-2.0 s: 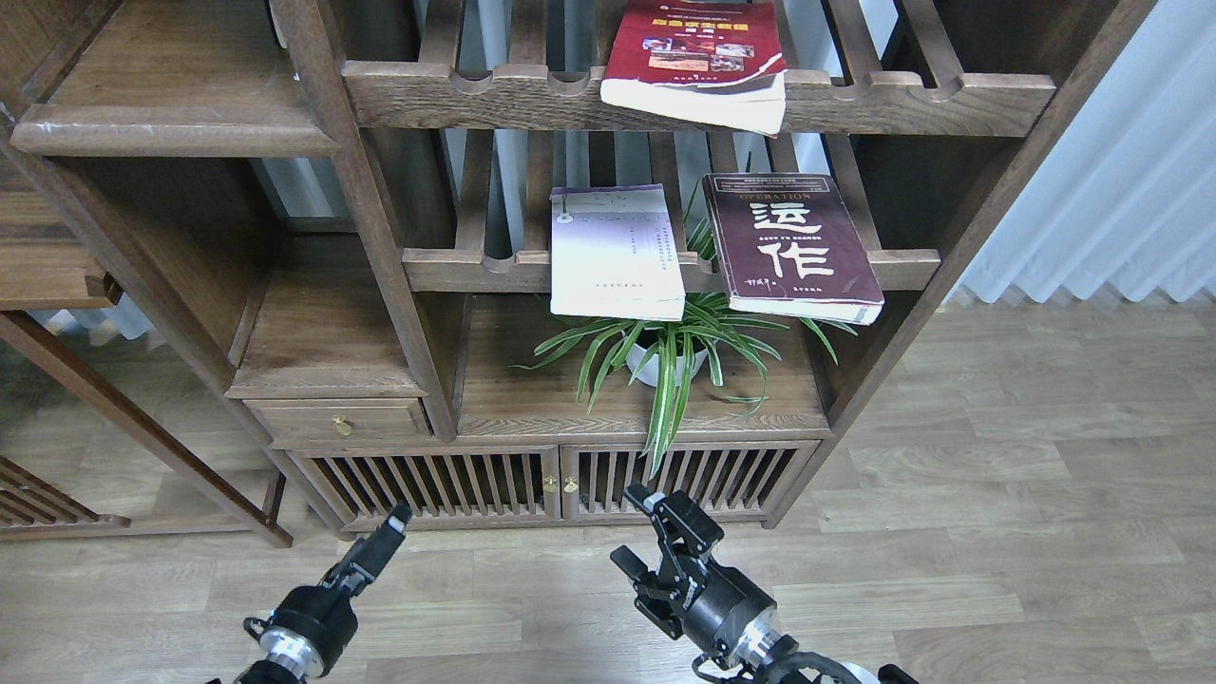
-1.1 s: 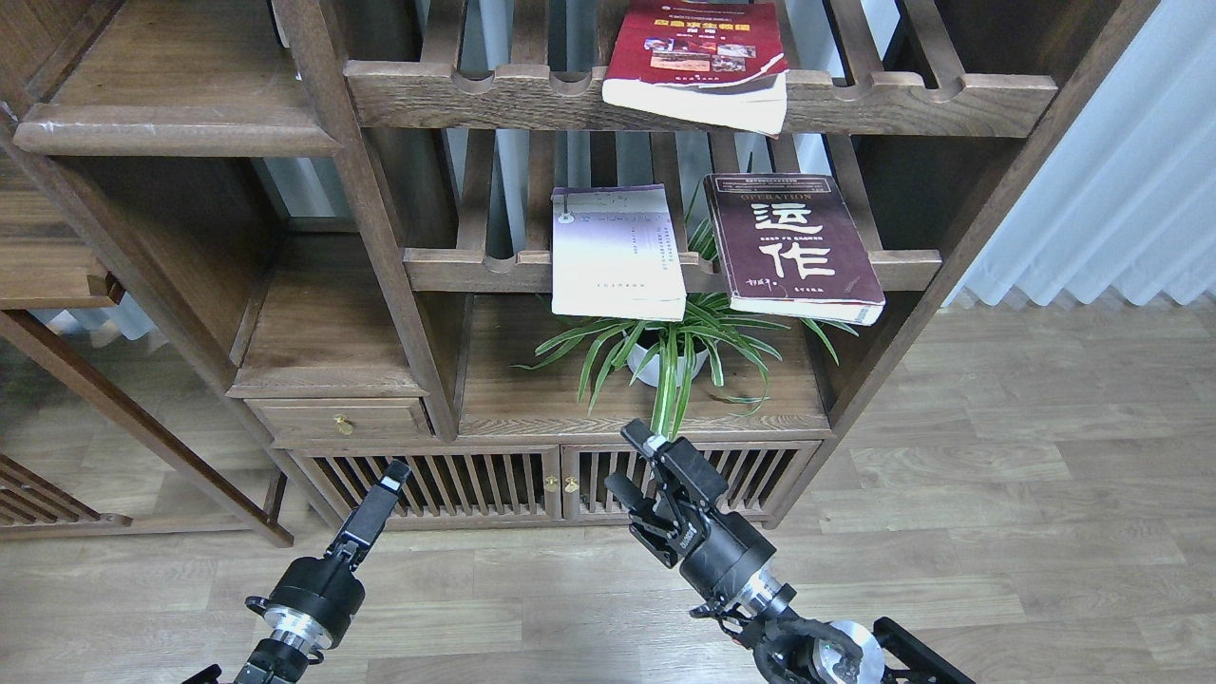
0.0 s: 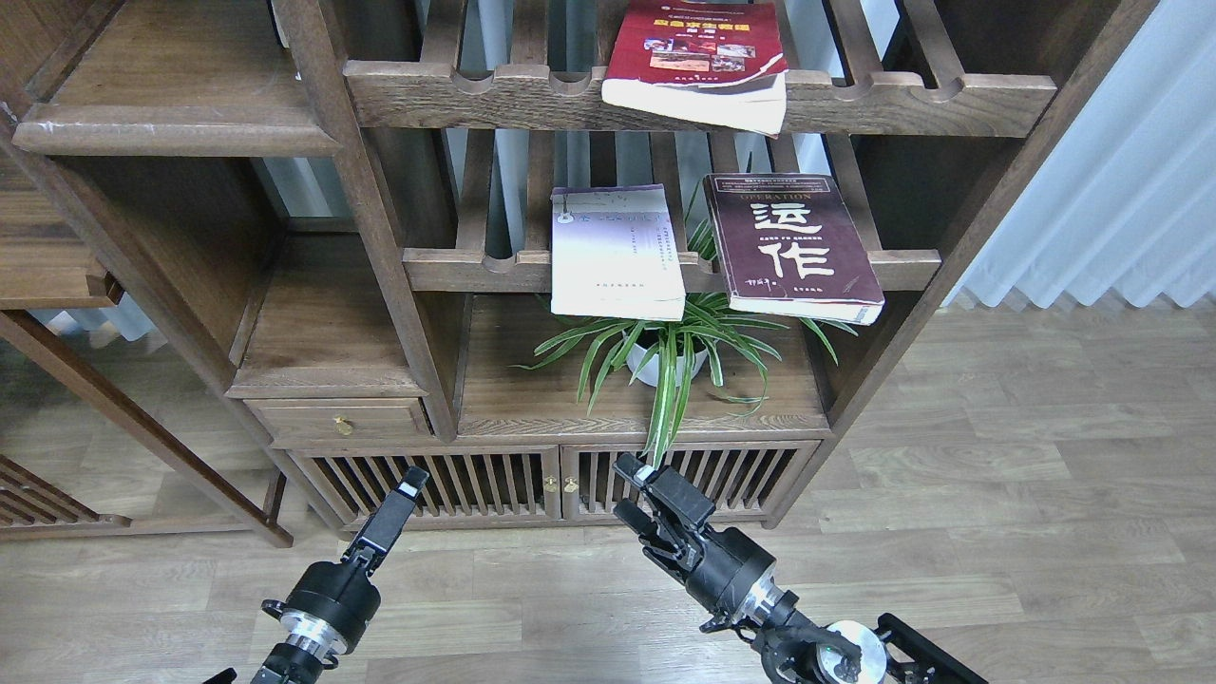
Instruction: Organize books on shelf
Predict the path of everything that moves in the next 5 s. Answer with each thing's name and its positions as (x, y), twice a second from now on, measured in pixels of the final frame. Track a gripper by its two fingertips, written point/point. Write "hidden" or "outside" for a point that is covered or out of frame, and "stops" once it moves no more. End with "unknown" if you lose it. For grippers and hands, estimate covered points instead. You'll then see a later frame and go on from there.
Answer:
maroon book with white characters: (790, 245) (790, 245) (790, 245) (792, 244) (787, 251) (804, 290) (715, 449) (627, 560) (586, 585) (581, 587) (502, 550)
robot's left gripper: (391, 462)/(458, 507) (366, 451)/(433, 496) (335, 460)/(402, 505) (322, 459)/(389, 504) (307, 458)/(374, 503) (311, 453)/(378, 499) (375, 480)/(443, 522) (468, 554)/(536, 595) (512, 554)/(527, 562) (510, 552)/(514, 553) (414, 499)/(418, 500)
robot's right gripper: (646, 446)/(590, 498) (768, 358)/(703, 381) (804, 307)/(739, 319) (800, 282)/(785, 283) (793, 287)/(789, 288) (817, 384)/(813, 384) (755, 529)/(752, 530) (657, 599)/(654, 602) (617, 627)/(613, 630) (621, 618)/(609, 627) (669, 559)/(608, 606)

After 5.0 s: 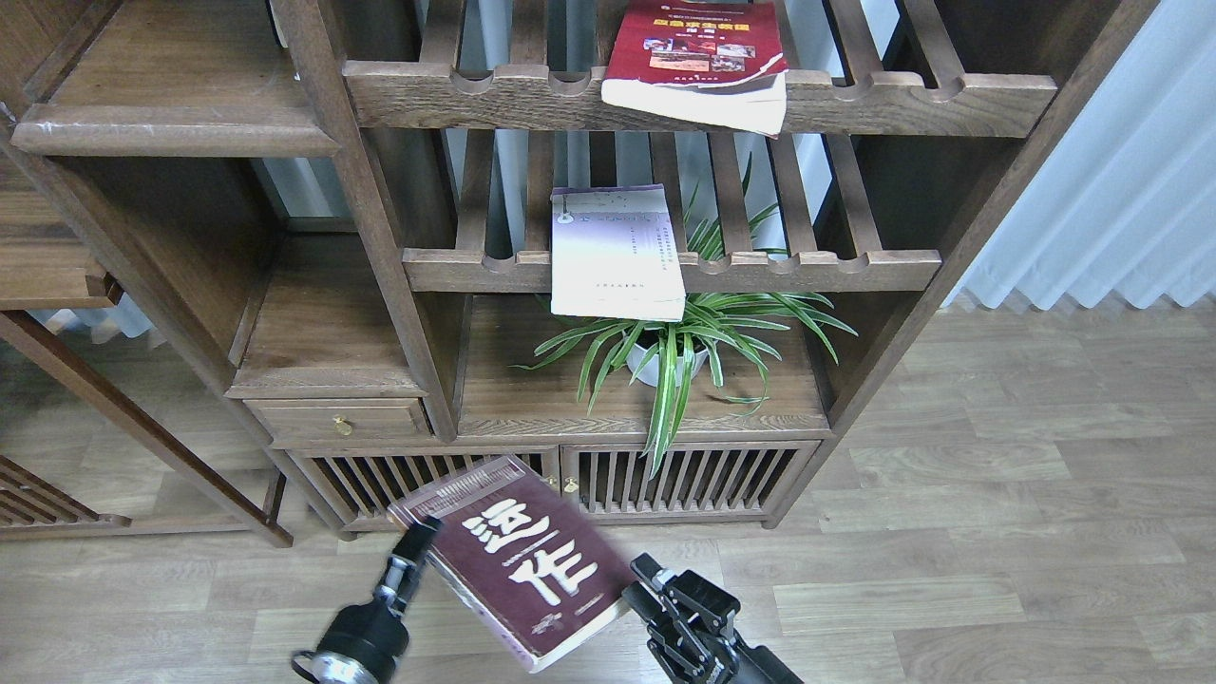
maroon book with white characters: (517, 560) (339, 434) (271, 365) (142, 181) (57, 55) (33, 0) (66, 0) (124, 0) (181, 0) (202, 5) (229, 32)
robot's left gripper: (431, 509)/(435, 511) (266, 384)/(270, 386) (139, 233)/(145, 237) outside outside outside outside outside outside outside outside
robot's right gripper: (666, 563)/(605, 611) (703, 529)/(642, 571) (717, 526)/(656, 567) (721, 520)/(660, 561) (722, 522)/(661, 563) (720, 522)/(659, 563) (718, 520)/(657, 561) (715, 505)/(654, 545) (709, 509)/(648, 549) (701, 506)/(640, 546) (704, 500)/(642, 539)

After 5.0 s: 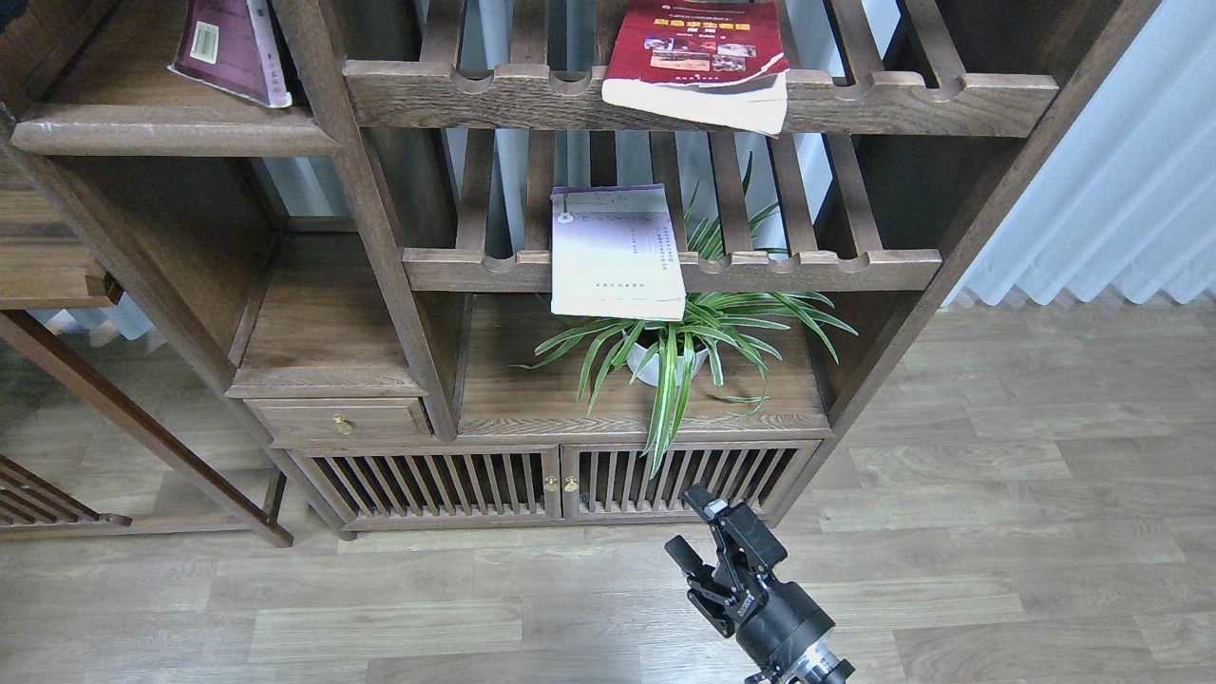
maroon book with white characters: (232, 34) (219, 40) (213, 42) (211, 42) (209, 42) (191, 44) (176, 42) stops
red book: (695, 63) (695, 63) (695, 63) (695, 63) (695, 63) (694, 59) (692, 46) (708, 92) (746, 217) (775, 330) (715, 440)
robot's left gripper: outside outside outside/(161, 5) (192, 159)/(228, 204) (200, 200)/(236, 243) (197, 206)/(235, 249) (191, 199)/(237, 249) (210, 201)/(301, 269) (355, 249)/(442, 297) (465, 312)/(541, 368) (548, 386)/(621, 430)
robot's right gripper: (704, 500)/(642, 539) (696, 474)/(634, 515) (686, 389)/(621, 437) (701, 235)/(624, 290) (695, 119)/(617, 167) (735, 71)/(676, 97) (706, 65)/(702, 66) (730, 136)/(726, 137) (742, 275)/(738, 277) (789, 365)/(784, 367) (733, 461)/(729, 463)

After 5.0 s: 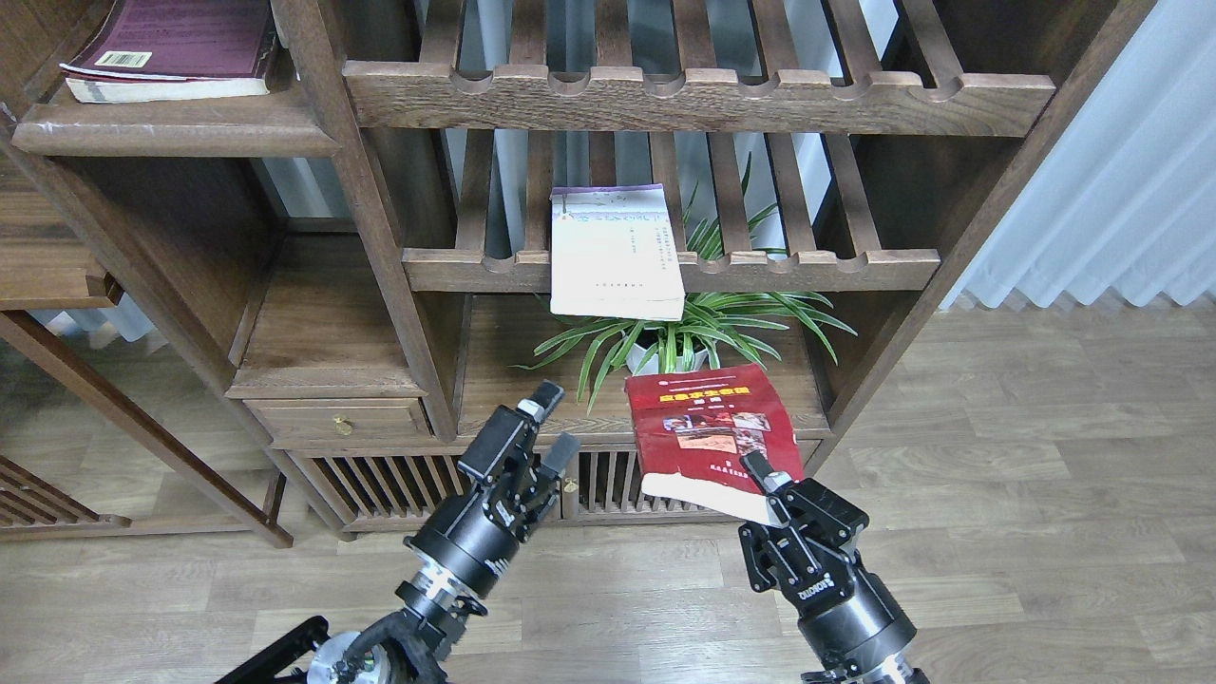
red book: (714, 441) (684, 457) (655, 474) (648, 487) (601, 496) (445, 466) (263, 290) (114, 90) (57, 9) hidden hidden
robot's left gripper: (548, 386)/(622, 431) (576, 430)/(641, 469) (597, 453)/(646, 481) (616, 466)/(634, 476) (579, 469)/(583, 471) (428, 435)/(431, 438) (237, 256)/(241, 260) (83, 17)/(88, 22) outside outside outside
robot's right gripper: (733, 461)/(729, 463) (700, 482)/(696, 485) (674, 495)/(669, 498) (666, 515)/(659, 519) (701, 531)/(638, 584) (707, 541)/(646, 592) (708, 541)/(647, 592) (708, 543)/(647, 594) (708, 543)/(647, 594) (706, 534)/(645, 585) (705, 532)/(644, 584)

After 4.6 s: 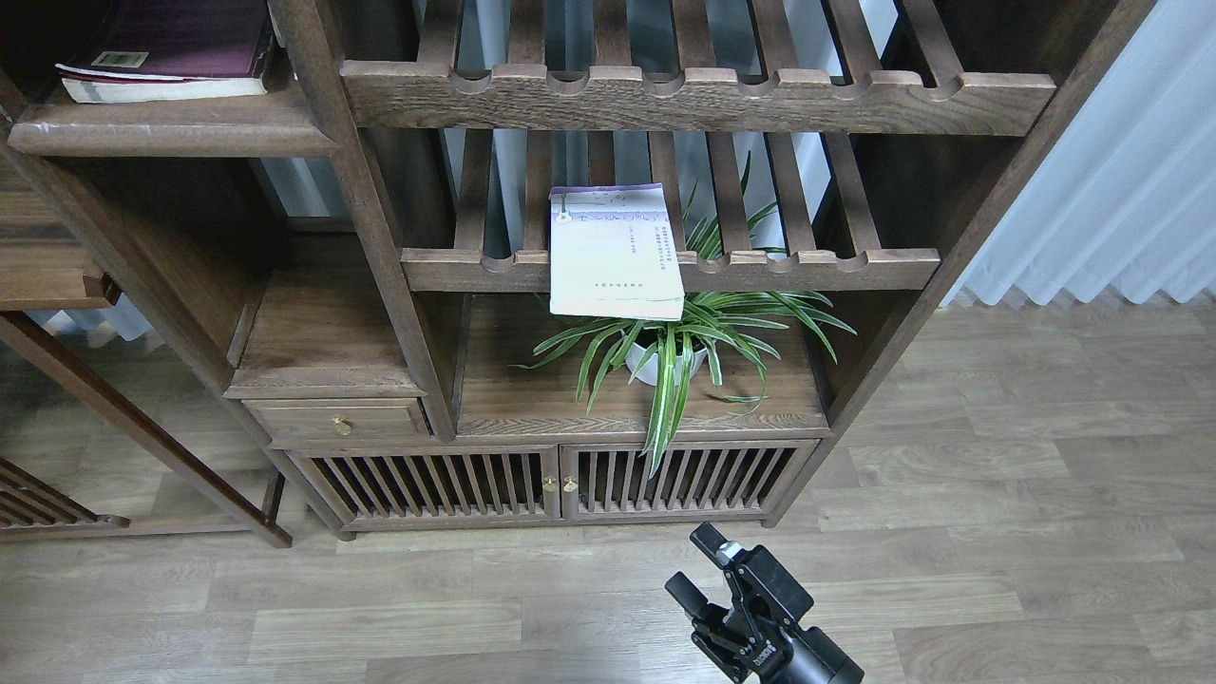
robot's left gripper: outside outside outside outside/(182, 31) (242, 213)/(267, 261) (281, 343)/(316, 401) (262, 359)/(301, 418) (231, 359)/(274, 418) (212, 351)/(259, 411) (207, 349)/(255, 410) (195, 341)/(246, 402)
robot's right gripper: (705, 532)/(644, 583) (706, 534)/(645, 585) (707, 535)/(646, 586) (706, 532)/(645, 583) (703, 535)/(643, 587) (663, 469)/(602, 525) (627, 334)/(571, 395) (708, 267)/(649, 308) (666, 289)/(613, 339) (656, 293)/(632, 315) (633, 275)/(631, 277)

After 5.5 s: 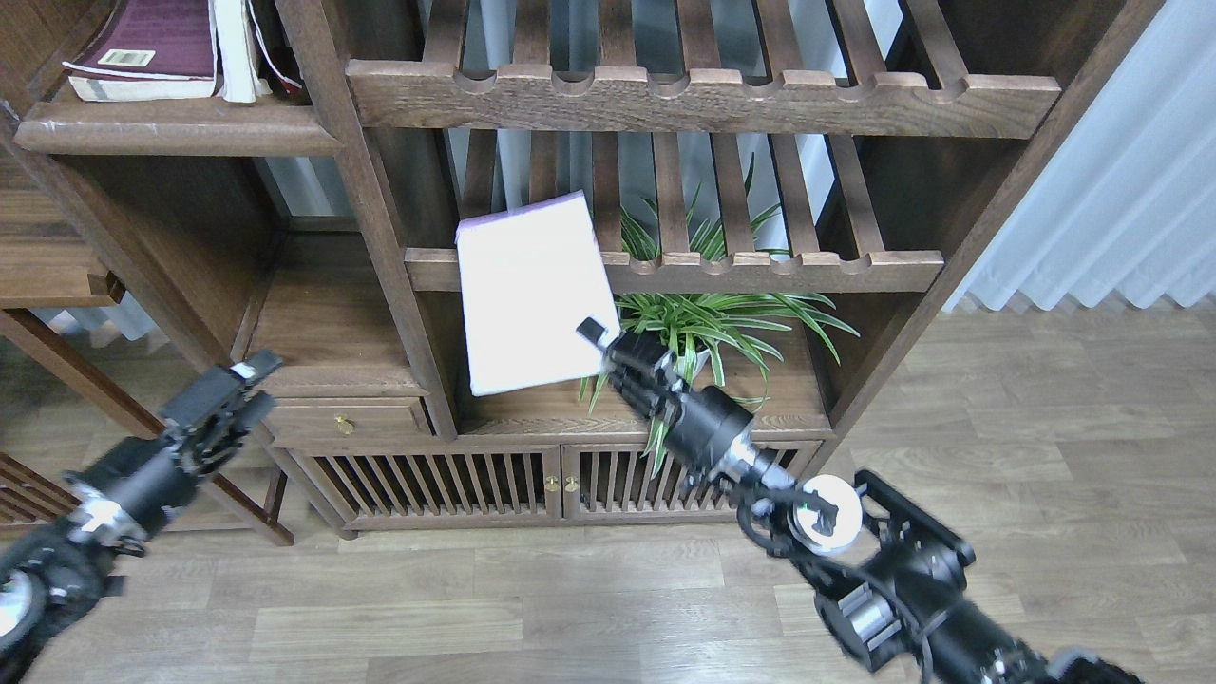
white and lilac book: (538, 295) (524, 396) (514, 422) (507, 429) (457, 401) (304, 340) (139, 216) (27, 24) (106, 0) (166, 1) (160, 4)
robot's left gripper: (268, 348)/(332, 402) (414, 379)/(472, 421) (451, 392)/(488, 414) (476, 399)/(481, 403) (428, 377)/(432, 380) (245, 288)/(251, 293) (32, 118)/(39, 125) outside outside outside outside
robot's right gripper: (579, 341)/(577, 343) (568, 434)/(567, 436) (559, 457)/(557, 459) (586, 441)/(538, 497) (595, 444)/(540, 511) (597, 449)/(542, 516) (599, 456)/(545, 523) stops

